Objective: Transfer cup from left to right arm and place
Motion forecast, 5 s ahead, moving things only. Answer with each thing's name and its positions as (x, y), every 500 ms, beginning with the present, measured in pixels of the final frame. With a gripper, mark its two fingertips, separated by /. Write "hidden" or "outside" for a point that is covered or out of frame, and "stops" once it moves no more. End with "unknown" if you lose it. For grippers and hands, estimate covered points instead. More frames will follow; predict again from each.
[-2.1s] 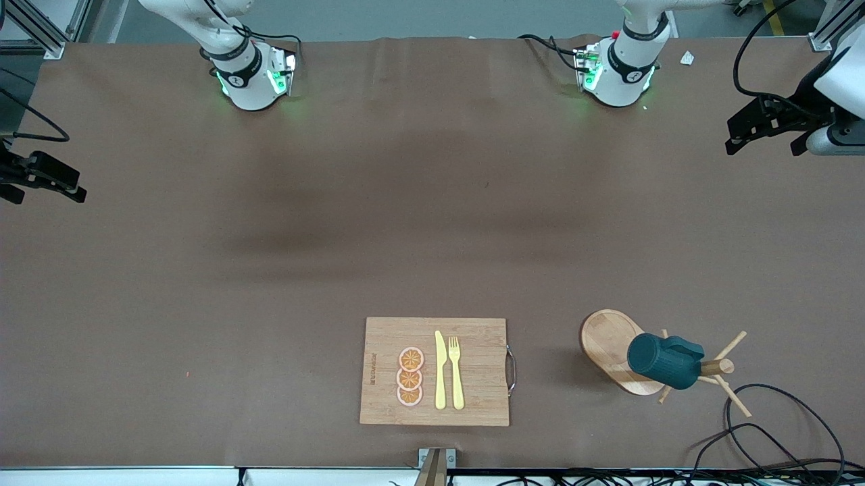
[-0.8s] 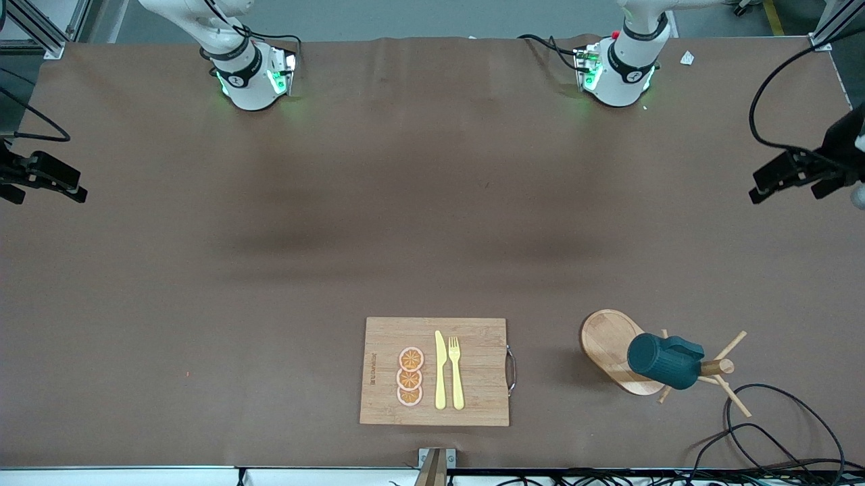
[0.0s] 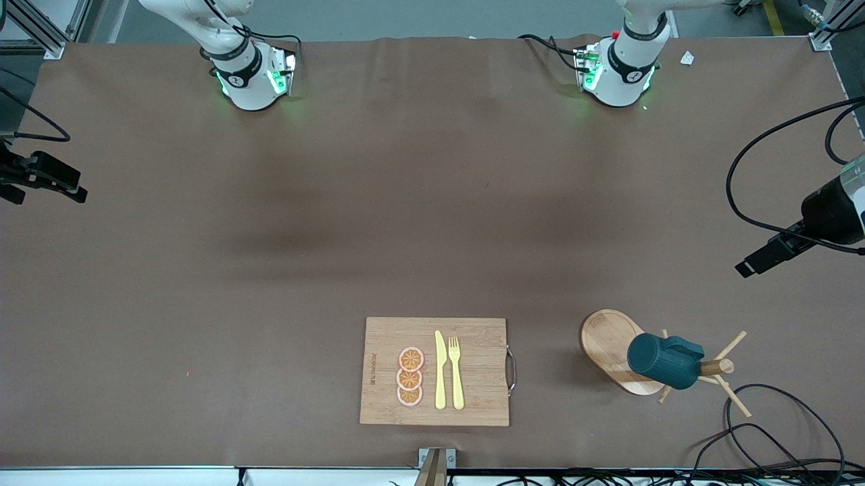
robot's left gripper: (741, 272)/(777, 248) (727, 292)/(749, 258) (713, 322)/(722, 280) (698, 349)/(694, 303) (686, 368)/(678, 322) (671, 369)/(665, 325) (665, 371)/(658, 327) (666, 371)/(661, 328) (663, 373)/(658, 329) (667, 375)/(661, 332) (665, 379)/(659, 336)

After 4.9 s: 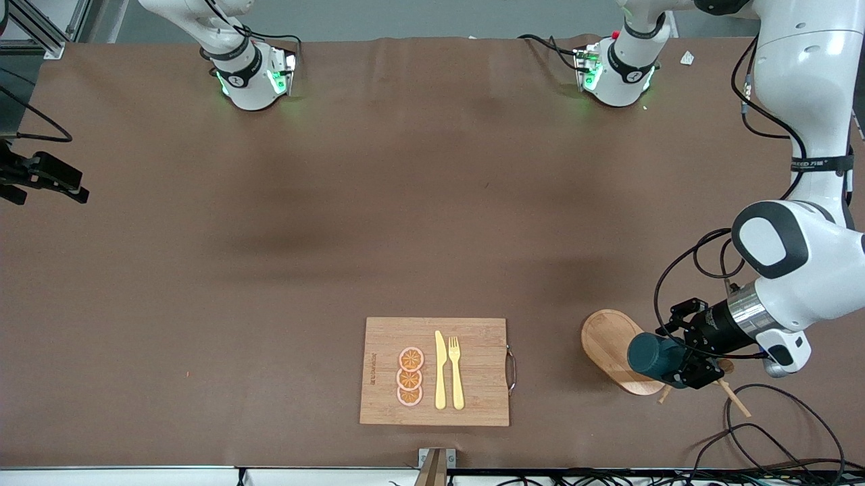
dark teal cup: (665, 360) (665, 360) (665, 360) (664, 350) (663, 335) (631, 318) (570, 295) (506, 267) (457, 244) (426, 225) (408, 221)
robot's left gripper: (666, 378)/(659, 336) (664, 379)/(658, 338) (665, 378)/(658, 341) (663, 371)/(658, 334) (668, 356)/(665, 317) (630, 338)/(631, 300) (566, 315)/(577, 281) (493, 278)/(515, 250) (433, 241)/(462, 220) (405, 222)/(436, 207) (389, 219)/(420, 210)

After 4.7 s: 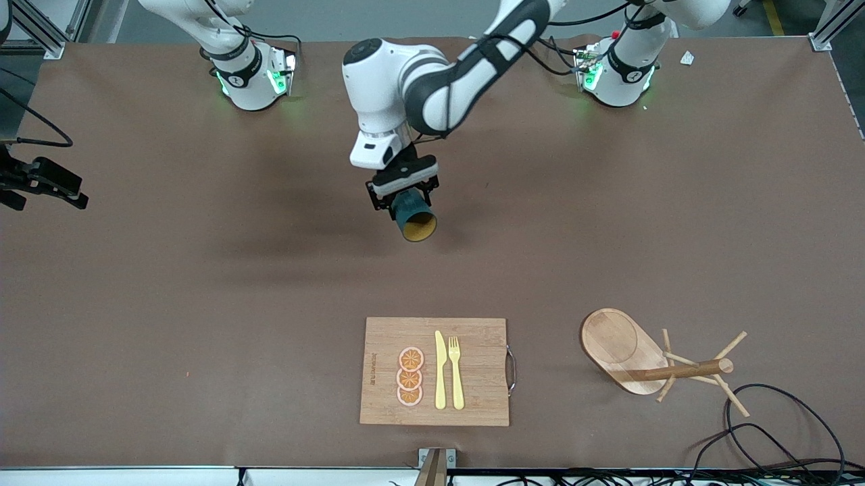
dark teal cup: (414, 216) (403, 226) (403, 231) stops
robot's left gripper: (394, 216)/(426, 204) (387, 227)/(418, 220) (387, 237)/(418, 232) (390, 241)/(420, 238) (386, 231)/(420, 227) (377, 185)/(411, 178) (377, 150)/(410, 137) (429, 180)/(459, 153) (517, 245)/(546, 210) (584, 271)/(622, 239) (638, 262)/(686, 239)
robot's right gripper: (26, 203)/(83, 203) (26, 204)/(83, 203) (26, 204)/(84, 203) (29, 204)/(86, 204) (29, 204)/(86, 204) (29, 204)/(86, 204) (47, 209)/(102, 207) (132, 224)/(181, 219) (261, 231)/(302, 232) (354, 226)/(391, 227) (374, 232)/(404, 234)

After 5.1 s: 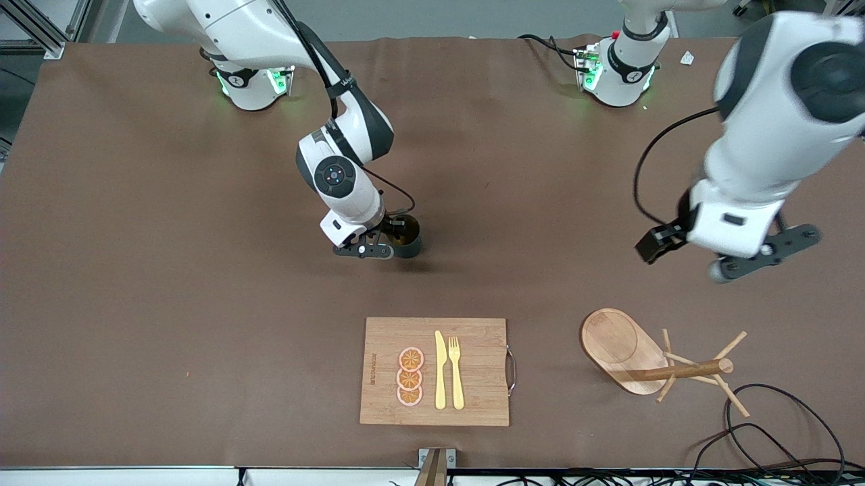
dark teal cup: (404, 235) (378, 247) (318, 267) (241, 281) (211, 285) (207, 285) stops
robot's left gripper: (648, 259)/(697, 237) (702, 228)/(759, 214) (736, 189)/(798, 183) (750, 173)/(812, 169) (751, 171)/(812, 167) (750, 168)/(812, 165) (750, 168)/(812, 164) (749, 168)/(811, 164) (744, 168)/(806, 165) (735, 167)/(795, 165) (726, 167)/(785, 166)
robot's right gripper: (376, 234)/(402, 235) (381, 237)/(383, 237) (297, 268)/(299, 268) (210, 288)/(212, 287) (189, 296)/(190, 295) (184, 295)/(185, 293) (185, 298)/(191, 290) (142, 328)/(172, 297) (84, 300)/(132, 273) (47, 217)/(106, 204) (35, 173)/(92, 171)

